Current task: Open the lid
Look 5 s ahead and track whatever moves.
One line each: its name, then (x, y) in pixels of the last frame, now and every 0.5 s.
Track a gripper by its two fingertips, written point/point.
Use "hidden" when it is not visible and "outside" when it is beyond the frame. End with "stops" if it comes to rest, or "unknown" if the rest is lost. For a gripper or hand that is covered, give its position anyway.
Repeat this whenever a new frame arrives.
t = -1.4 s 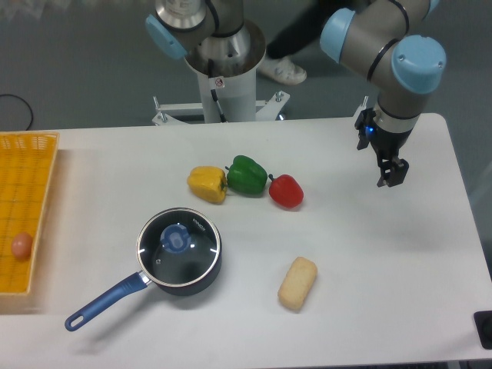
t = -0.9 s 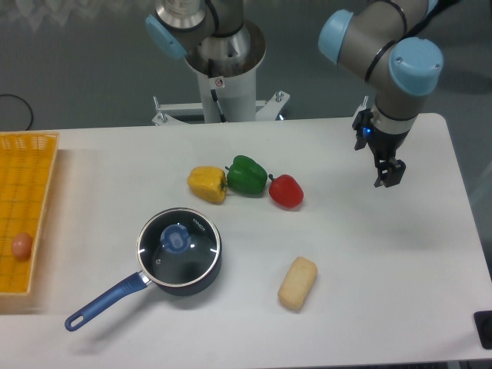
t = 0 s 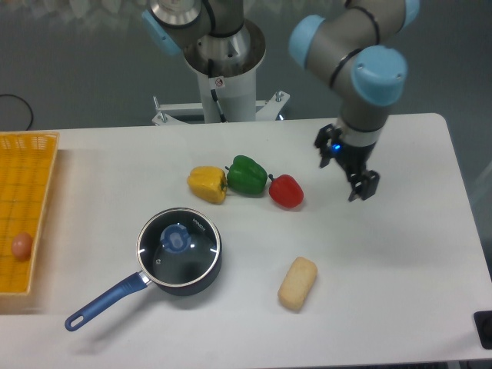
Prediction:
gripper: (352, 197)/(324, 167) (307, 219)/(274, 191) (258, 230)/(228, 200) (234, 251)/(210, 218) (204, 256)/(184, 221) (200, 251)/(181, 216) (198, 254)/(179, 219) (193, 258)/(174, 223) (188, 259)/(169, 225) (187, 257)/(170, 229) (185, 255)/(171, 232)

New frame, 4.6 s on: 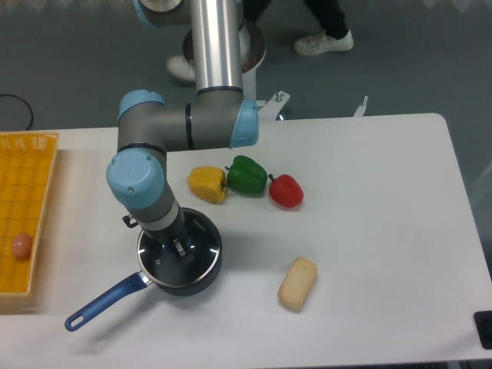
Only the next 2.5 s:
glass lid with blue knob: (179, 246) (179, 248) (180, 248) (194, 244) (225, 232) (253, 221)
gripper: (186, 256)/(171, 230) (185, 254)/(172, 232) (184, 254)/(172, 233) (197, 250)/(183, 230) (234, 234)/(218, 214) (270, 222)/(254, 201)

